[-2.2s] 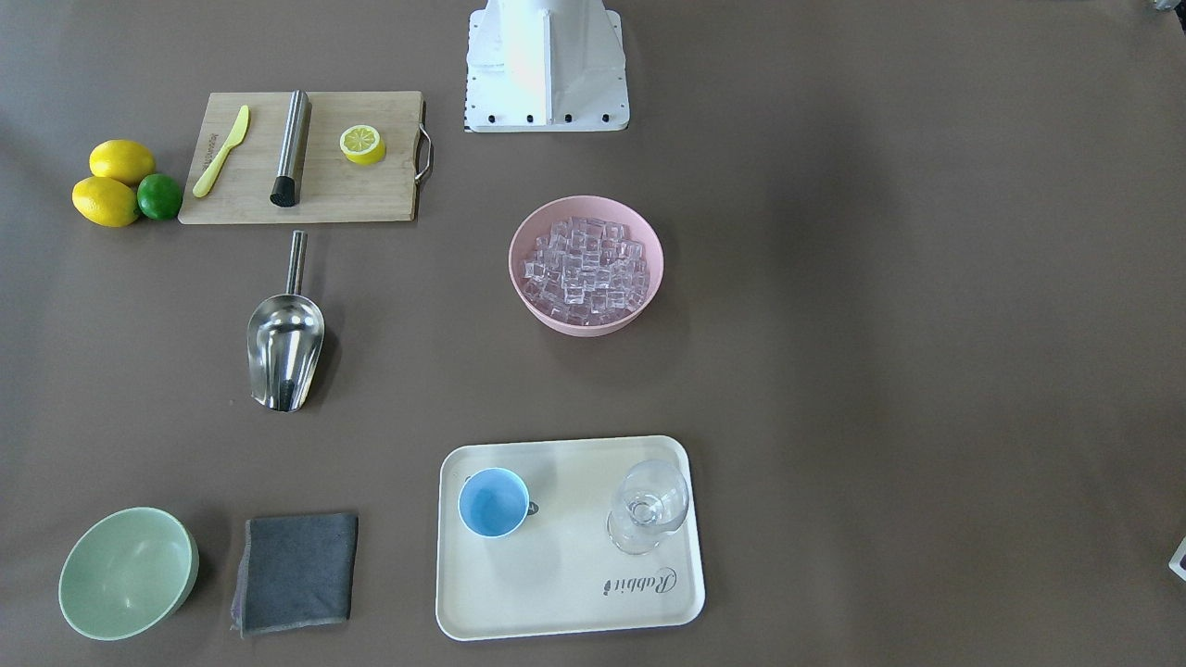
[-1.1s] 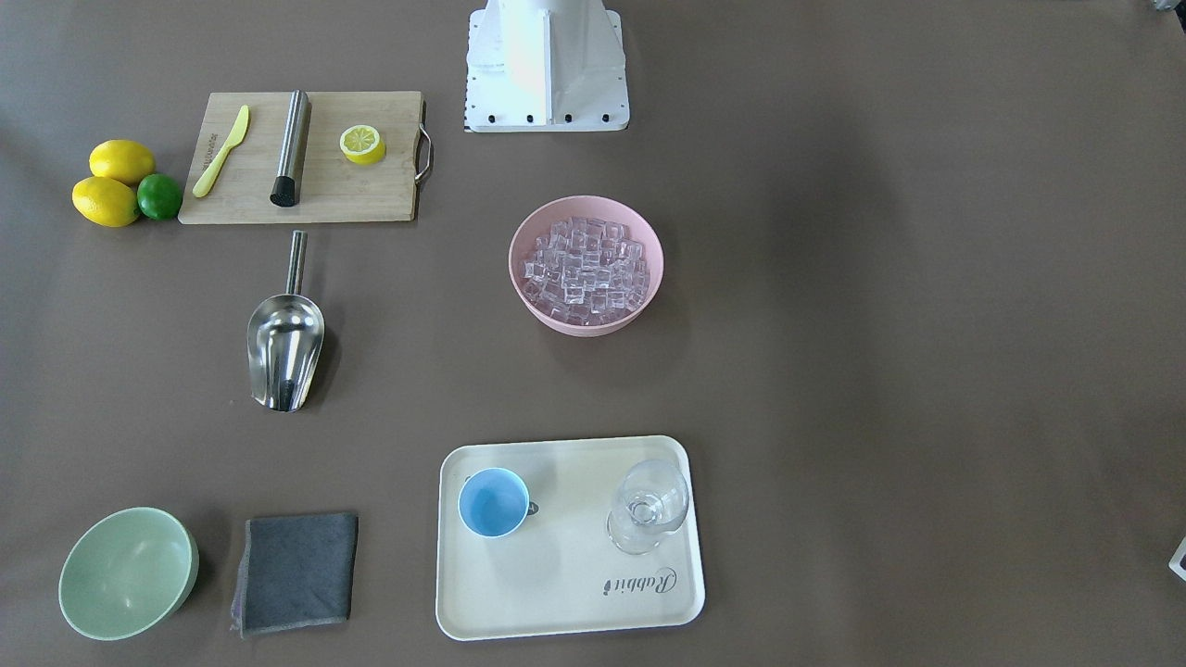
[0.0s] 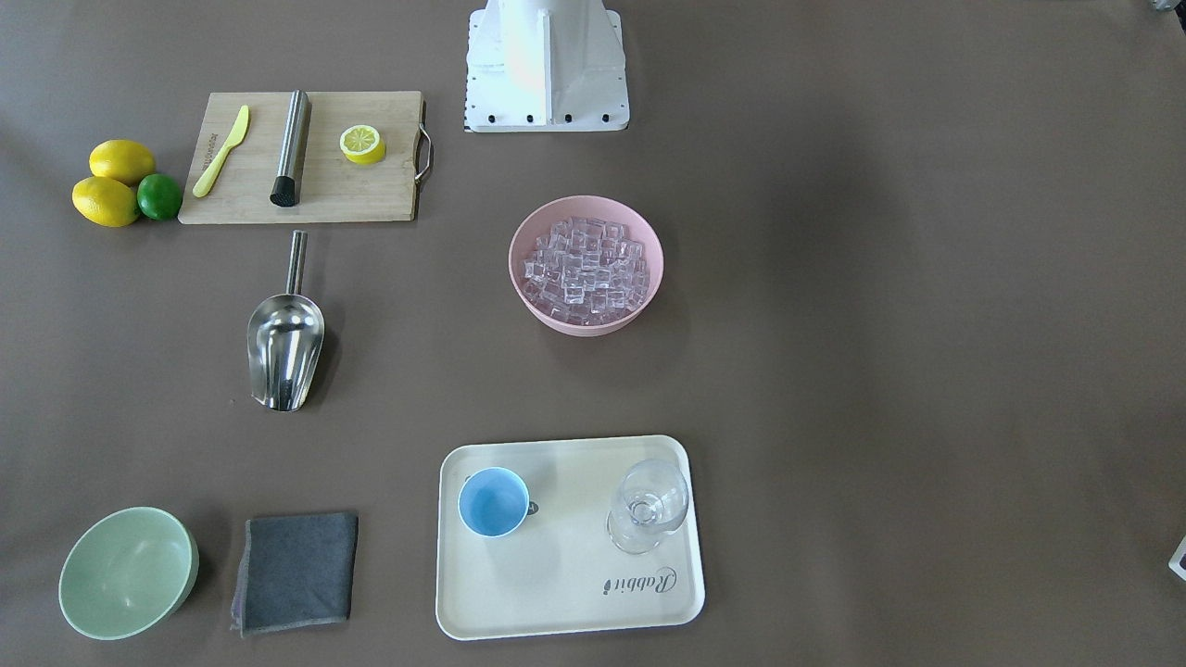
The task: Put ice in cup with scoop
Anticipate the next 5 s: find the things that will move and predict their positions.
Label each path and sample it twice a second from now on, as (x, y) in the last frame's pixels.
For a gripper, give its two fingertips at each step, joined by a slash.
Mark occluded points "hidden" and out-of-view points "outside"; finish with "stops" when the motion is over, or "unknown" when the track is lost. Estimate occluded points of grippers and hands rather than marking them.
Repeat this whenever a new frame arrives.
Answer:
robot's left gripper: outside (1175, 262)/(1105, 232) (1028, 289)/(970, 235) (874, 298)/(835, 238) (794, 298)/(777, 241) (726, 301)/(722, 249) (724, 311)/(722, 258) (704, 326)/(701, 273) (689, 318)/(687, 264) (670, 306)/(669, 253) (671, 315)/(669, 262)
robot's right gripper: outside (125, 261)/(49, 262) (234, 259)/(163, 256) (297, 253)/(230, 249) (306, 265)/(245, 263) (316, 260)/(257, 260) (321, 262)/(267, 262) (317, 263)/(274, 264) (321, 265)/(283, 266) (317, 265)/(287, 266) (309, 267)/(293, 267)

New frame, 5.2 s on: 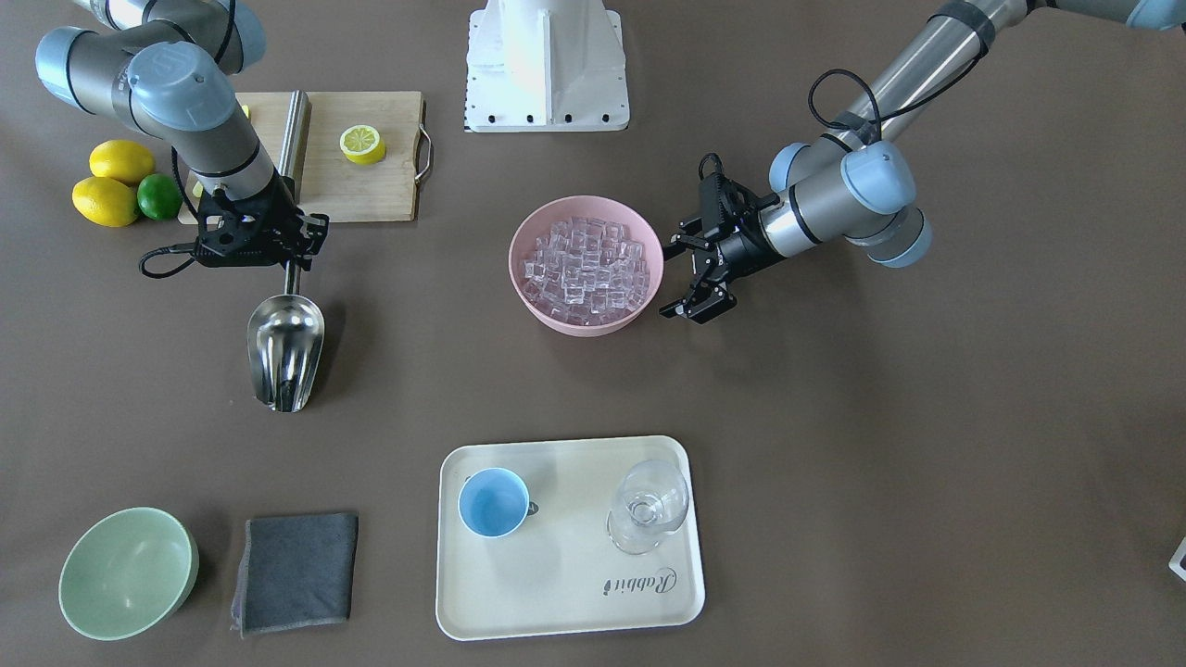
metal ice scoop: (285, 335) (287, 327) (289, 318) (293, 346) (290, 366) (284, 382) (309, 371) (338, 357) (369, 339) (405, 298) (430, 239)
robot's right gripper: (307, 267)/(293, 267) (301, 245)/(285, 248) (290, 249)/(274, 252) (303, 273)/(287, 276) (282, 307)/(265, 310) (268, 316)/(251, 322) (272, 317)/(258, 327) (261, 316)/(246, 327) (299, 295)/(287, 308) (324, 261)/(314, 275) (346, 198)/(337, 212)

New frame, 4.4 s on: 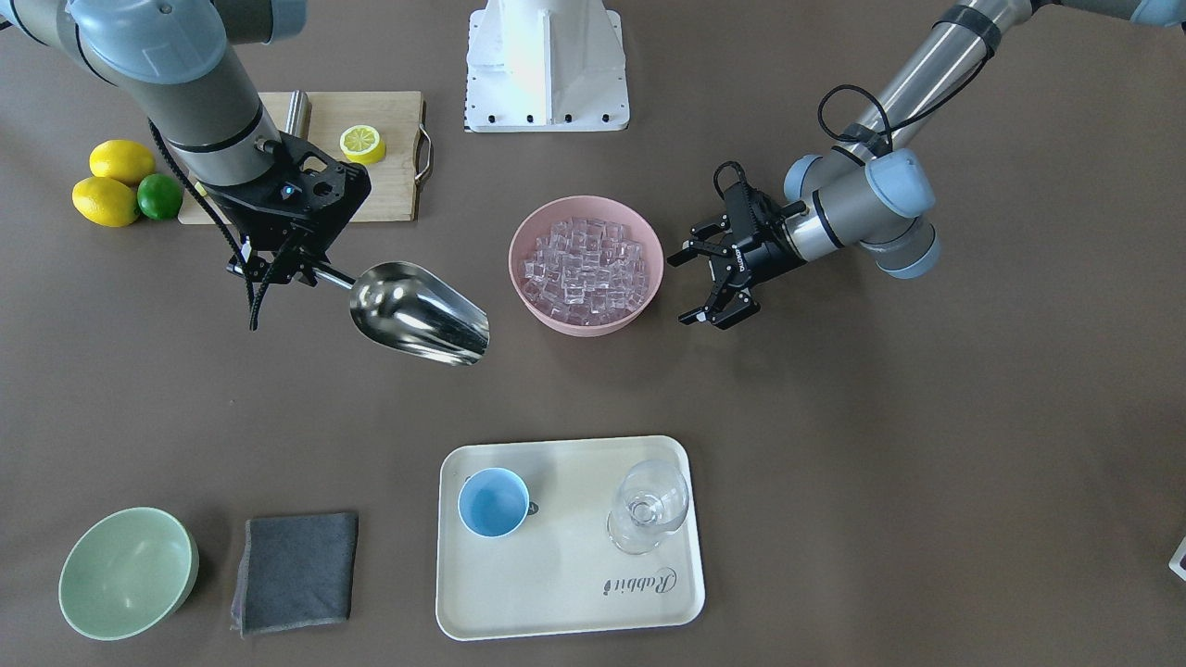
metal ice scoop: (402, 306) (427, 246) (454, 215) (481, 198) (492, 184) (499, 179) (507, 187) (516, 194) (525, 203) (534, 214) (543, 226)
robot's right gripper: (321, 269)/(311, 283) (344, 207)/(335, 220) (373, 159)/(364, 173) (400, 149)/(391, 162) (413, 123)/(406, 136) (416, 113)/(408, 126) (430, 124)/(422, 136) (440, 131)/(433, 144) (448, 146)/(440, 159) (451, 155)/(444, 167) (461, 167)/(454, 179)

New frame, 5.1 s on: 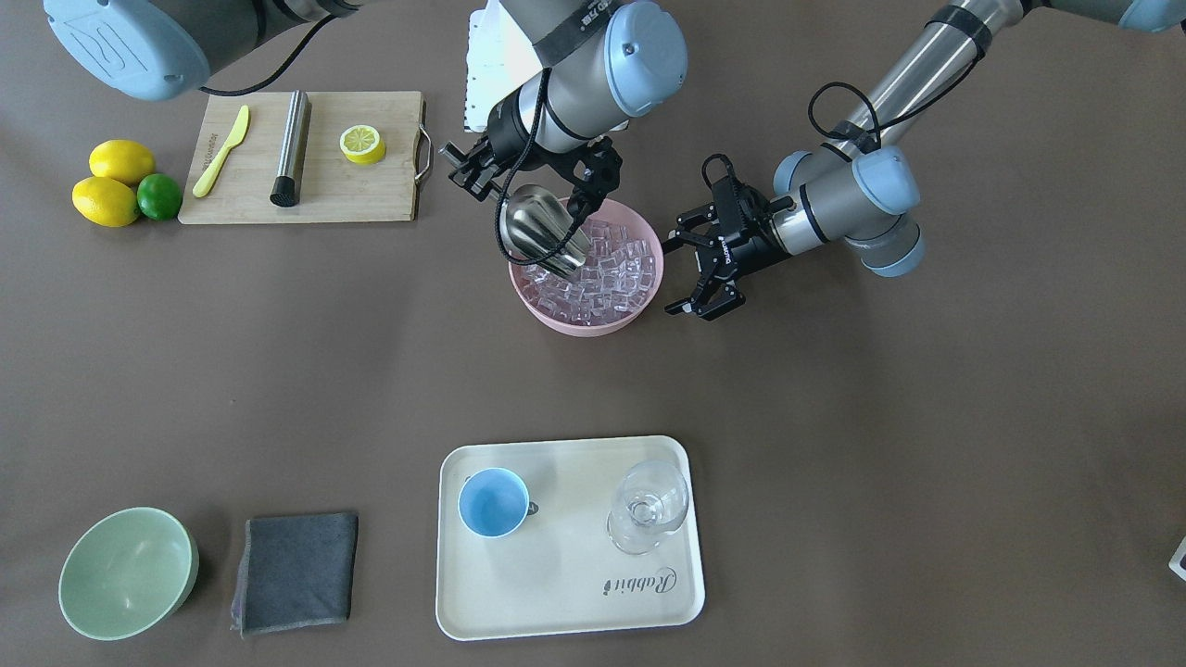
metal ice scoop: (545, 228) (554, 235) (562, 243) (571, 250) (578, 254) (583, 255) (587, 255) (590, 254) (592, 251) stops
robot's right gripper: (463, 167)/(456, 179) (479, 181)/(472, 192) (489, 190)/(481, 202) (502, 198)/(494, 209) (504, 208)/(497, 219) (506, 213)/(500, 226) (511, 219)/(506, 231) stops

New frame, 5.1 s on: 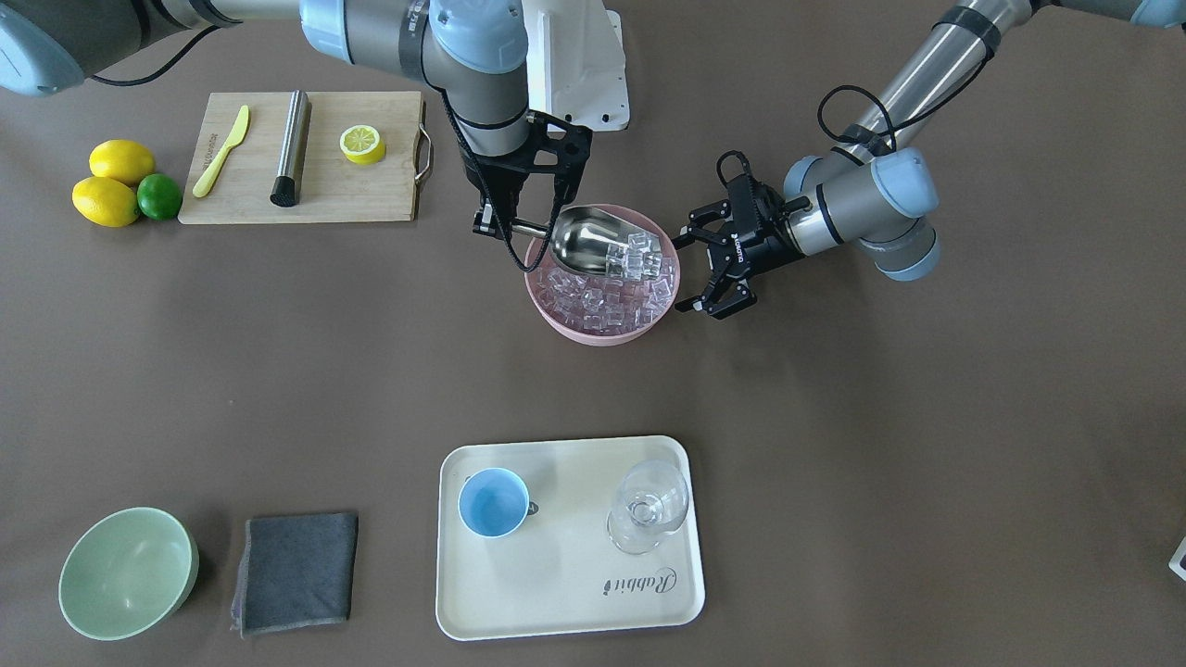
metal ice scoop: (595, 243) (602, 231) (609, 219) (610, 214) (601, 223) (585, 235) (537, 270) (489, 304) (450, 339) (446, 376) (442, 413)
robot's left gripper: (677, 312)/(666, 257) (678, 313)/(668, 257) (681, 314)/(671, 257) (689, 314)/(679, 258) (697, 318)/(686, 261) (717, 327)/(706, 268) (743, 334)/(727, 273) (806, 314)/(778, 254) (888, 314)/(845, 259) (970, 312)/(915, 268) (1079, 285)/(1013, 260)
robot's right gripper: (508, 225)/(504, 237) (516, 211)/(512, 224) (530, 208)/(527, 221) (537, 208)/(532, 221) (533, 207)/(527, 219) (515, 210)/(508, 223) (471, 234)/(461, 247) (428, 252)/(415, 264) (395, 271)/(381, 282) (384, 303)/(369, 314) (395, 329)/(379, 339)

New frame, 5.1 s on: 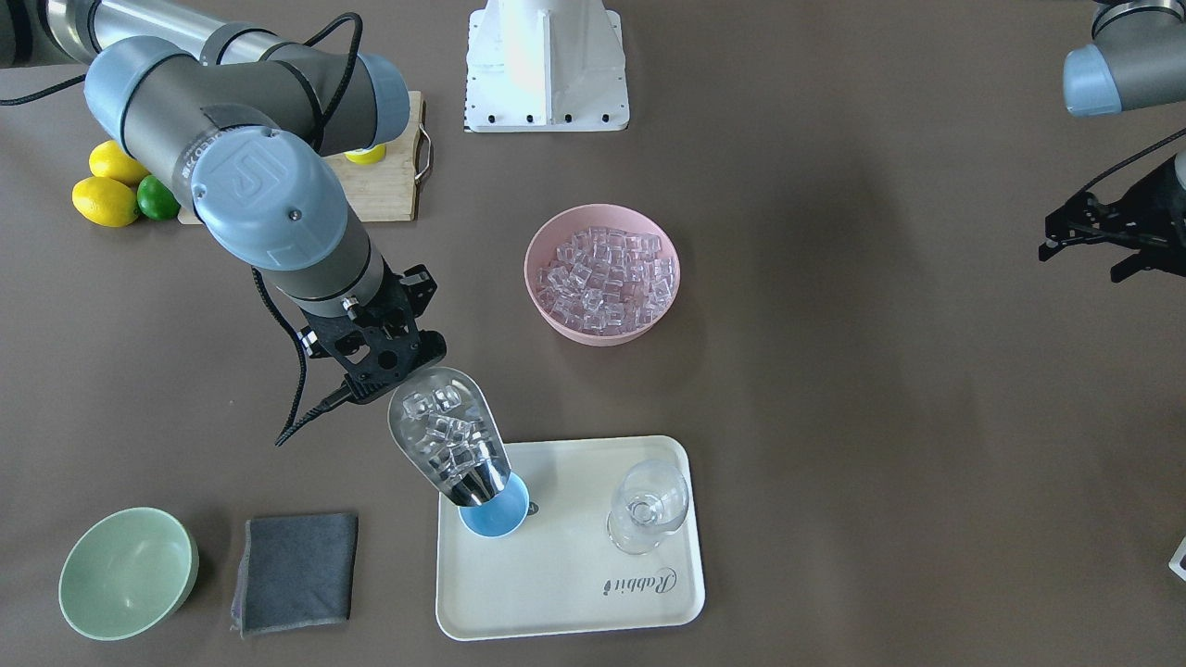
metal ice scoop: (441, 421) (443, 421) (448, 420) (453, 419) (458, 419) (459, 418) (468, 415) (476, 411) (473, 403) (471, 415) (469, 428)
robot's left gripper: (1104, 276)/(1037, 256) outside/(1129, 232) outside/(1164, 231) outside/(1173, 232) stops
robot's right gripper: (399, 331)/(383, 340) (400, 327)/(383, 336) (406, 318)/(389, 327) (416, 317)/(399, 326) (415, 314)/(399, 323) (413, 313)/(396, 321) (422, 310)/(405, 318) (426, 304)/(409, 312) (425, 297)/(408, 306) (408, 307)/(390, 316) (414, 314)/(396, 323)

